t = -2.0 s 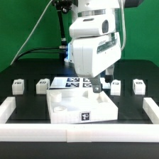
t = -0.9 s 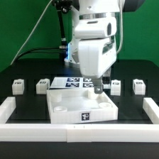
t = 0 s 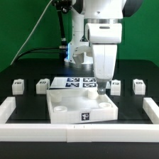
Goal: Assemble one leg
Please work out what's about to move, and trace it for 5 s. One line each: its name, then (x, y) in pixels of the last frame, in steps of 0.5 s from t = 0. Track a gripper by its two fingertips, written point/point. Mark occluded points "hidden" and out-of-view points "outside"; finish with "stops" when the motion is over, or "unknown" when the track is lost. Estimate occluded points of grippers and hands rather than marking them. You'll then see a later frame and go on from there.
white square tabletop: (81, 106) (81, 106) (81, 106) (81, 106) (81, 106) (81, 106) (81, 106) (100, 110) (113, 112) (119, 114) (119, 114)
gripper: (101, 92)/(99, 84) (84, 88)/(81, 80) (81, 91)/(77, 83) (79, 98)/(75, 89) (75, 99)/(72, 91) (74, 95)/(73, 94) (74, 95)/(73, 94) (91, 97)/(91, 96) (110, 102)/(109, 101) (111, 103)/(111, 102) (113, 107)/(109, 98)

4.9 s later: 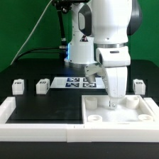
gripper: (113, 106)/(109, 99) (114, 103)/(111, 95) (120, 80)/(119, 75) (115, 81)/(122, 76) (115, 81)/(134, 78) (130, 79)/(152, 77) (129, 79)/(150, 77) (131, 79)/(152, 78) (130, 82)/(150, 81) (128, 85)/(147, 84) (133, 85)/(142, 85)

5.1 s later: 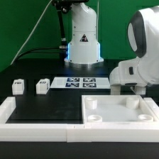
white table leg with tags: (139, 87) (139, 87) (138, 73) (139, 68) (137, 68) (135, 66) (131, 67) (139, 74) (143, 76) (137, 78) (148, 84)
gripper: (133, 85)/(142, 85) (133, 85)/(142, 85) (133, 69)/(142, 68) (135, 69)/(145, 68) (131, 66)/(141, 66) (129, 64)/(139, 63) (124, 66)/(135, 65) (132, 73)/(143, 71) (134, 76)/(146, 74) (129, 77)/(141, 76) (139, 83)/(152, 82)

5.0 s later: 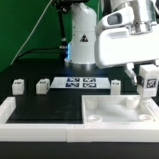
white table leg with tags: (148, 84) (148, 89) (148, 94) (147, 98) (147, 101) stops
gripper: (139, 83)/(152, 82) (142, 90)/(154, 89) (141, 92)/(153, 90) (139, 96)/(151, 94) (139, 101)/(151, 100) (139, 101)/(151, 100) (131, 102)/(158, 99) (132, 93)/outside (133, 94)/outside (133, 93)/outside (134, 94)/(158, 89)

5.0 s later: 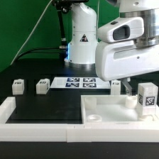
white table leg with tags: (147, 102) (146, 101) (146, 102) (147, 102) (149, 103) (150, 104) (150, 104) (148, 104) (147, 104) stops
gripper: (134, 94)/(158, 89) (140, 93)/(152, 90) (139, 92)/(153, 92) (140, 91)/(151, 94) (142, 90)/(155, 95) (136, 91)/outside (137, 98)/outside (136, 101)/outside (142, 99)/(155, 96) (140, 99)/(155, 98) (139, 97)/(152, 99)

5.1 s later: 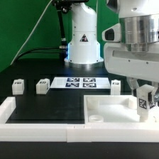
white table leg with tags: (146, 104) (148, 104) (150, 105) (150, 105) (149, 105) (148, 105) (147, 105) (147, 105) (148, 105) stops
gripper: (140, 97)/(151, 100) (142, 96)/(150, 100) (136, 94)/outside (133, 98)/outside (132, 100)/outside (140, 99)/(154, 97) (140, 98)/(154, 99) (140, 96)/(149, 100) (141, 95)/(148, 101) (136, 94)/outside (134, 96)/outside

